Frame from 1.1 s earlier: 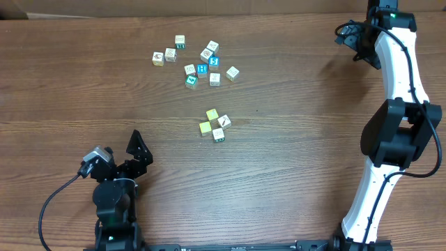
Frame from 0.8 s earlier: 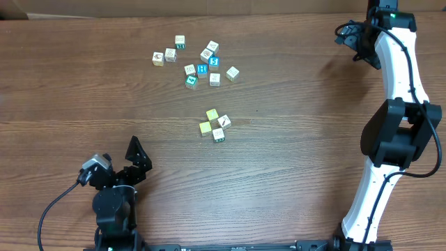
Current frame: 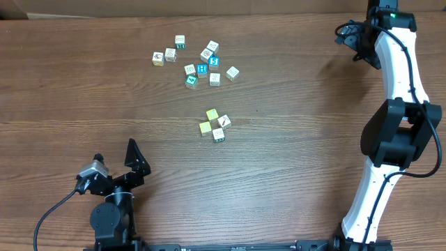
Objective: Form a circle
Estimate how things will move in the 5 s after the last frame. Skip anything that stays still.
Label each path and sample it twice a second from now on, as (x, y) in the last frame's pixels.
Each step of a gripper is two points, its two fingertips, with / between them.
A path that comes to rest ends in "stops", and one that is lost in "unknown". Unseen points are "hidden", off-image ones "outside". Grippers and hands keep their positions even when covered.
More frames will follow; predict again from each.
robot's right gripper: (339, 41)/(365, 59) (339, 41)/(365, 59) (339, 41)/(365, 59) (339, 41)/(365, 59) (339, 41)/(365, 59) (339, 41)/(365, 59) (339, 41)/(365, 59) (343, 13)/(372, 34) outside/(405, 3) (353, 8)/(399, 25) (356, 42)/(403, 53)

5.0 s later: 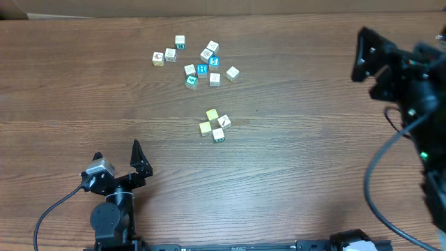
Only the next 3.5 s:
robot's right gripper: (353, 39)/(400, 47) (306, 76)/(350, 57) (297, 122)/(333, 106) (293, 144)/(326, 132) (297, 149)/(330, 140) (304, 146)/(339, 137) stops

